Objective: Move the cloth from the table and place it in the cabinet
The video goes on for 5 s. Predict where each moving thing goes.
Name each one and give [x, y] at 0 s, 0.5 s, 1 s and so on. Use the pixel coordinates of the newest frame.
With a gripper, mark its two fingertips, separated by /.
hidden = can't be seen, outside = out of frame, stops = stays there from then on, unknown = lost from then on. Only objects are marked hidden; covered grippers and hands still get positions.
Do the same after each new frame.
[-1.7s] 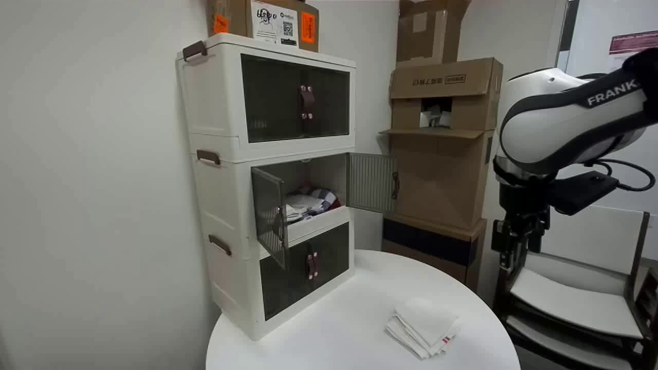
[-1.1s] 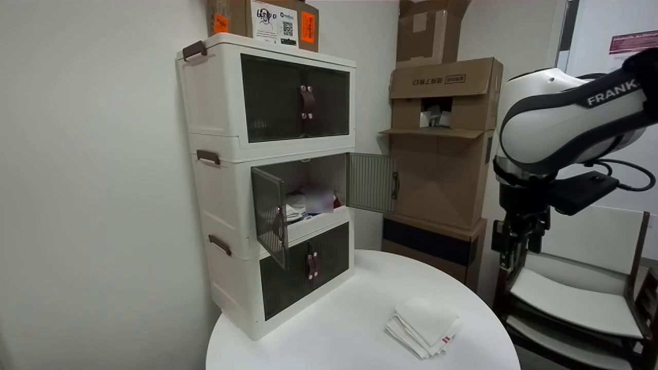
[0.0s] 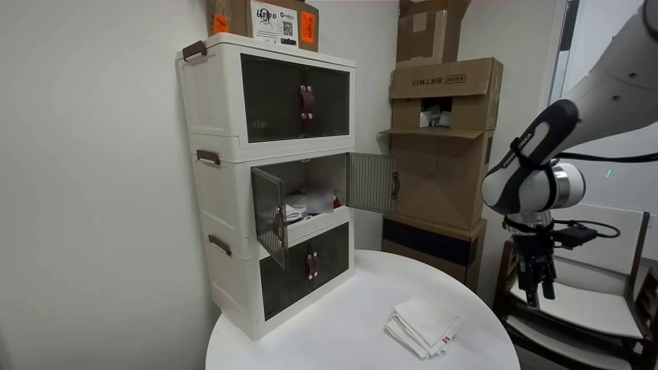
gripper: [550, 297]/[536, 307] [510, 297]/[504, 305] [492, 305]/[496, 310] [482, 316]/[489, 317] [467, 325]/[472, 325] [460, 321]/[465, 322] [453, 324]/[457, 325] [455, 327]/[456, 327] [458, 324]/[459, 324] [454, 313]/[454, 313] [457, 318]/[458, 318]

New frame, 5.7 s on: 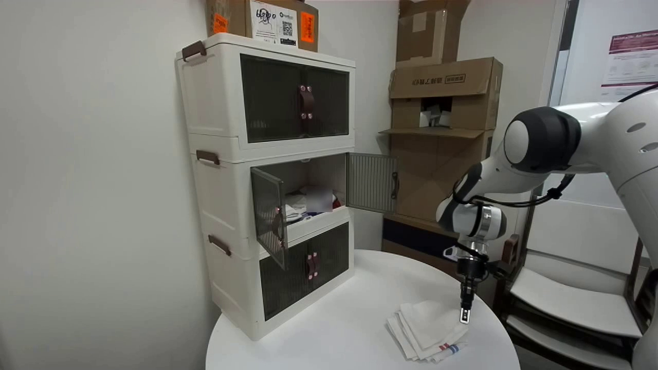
white cloth with red stripes: [430, 327] [425, 325] [418, 322] [405, 309] [393, 292] [387, 285] [382, 278] [361, 260] [339, 232] [327, 212] [322, 206]
gripper: [466, 323]/[466, 323] [452, 311]/[452, 311] [430, 296]/[430, 296] [420, 288]/[420, 289] [404, 265]/[404, 266] [406, 267]/[406, 268] [399, 263]/[398, 264] [364, 242]/[363, 243] [336, 214]/[336, 215] [323, 187]/[321, 188] [324, 185]/[323, 186]

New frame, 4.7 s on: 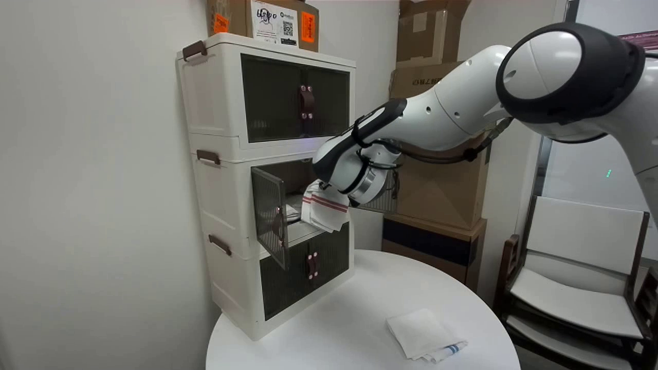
gripper: [322, 184]/[321, 185] [321, 182]/[320, 183] [316, 182]/[315, 183] [316, 185]/[314, 186] [308, 190]/[307, 190] [305, 194]/[303, 194] [303, 191]/[299, 191] [305, 191]/[293, 189] [314, 188]/[295, 186] [318, 188]/[299, 184] [324, 187]/[304, 185]

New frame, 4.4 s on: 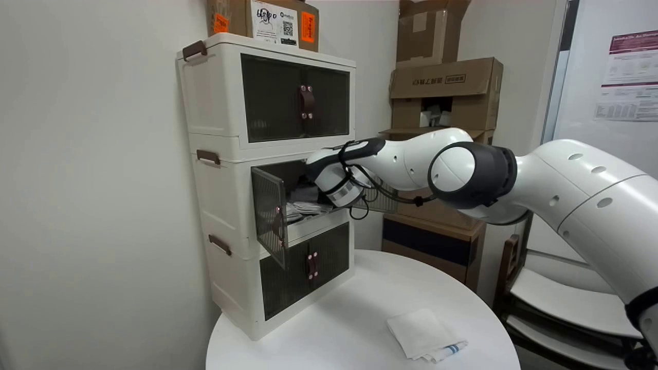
gripper: [318, 187]/[299, 184] [320, 188]/[301, 185] [342, 178]/[323, 178] [373, 193]/[361, 195] [411, 200]/[411, 204] [400, 216]/[411, 224] [359, 215]/[357, 231] [361, 223]/[348, 237] [368, 228]/[351, 240] [370, 237]/[346, 244] [352, 208]/[324, 209]

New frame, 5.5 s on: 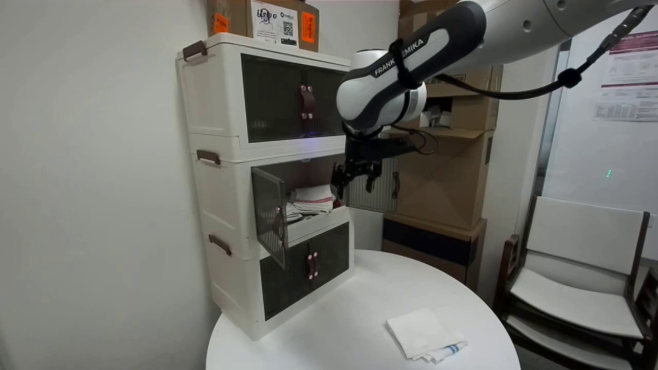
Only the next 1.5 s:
gripper: [368, 191]/[343, 199] [380, 190]/[356, 201] [401, 190]/[377, 203] [405, 191]/[380, 203]

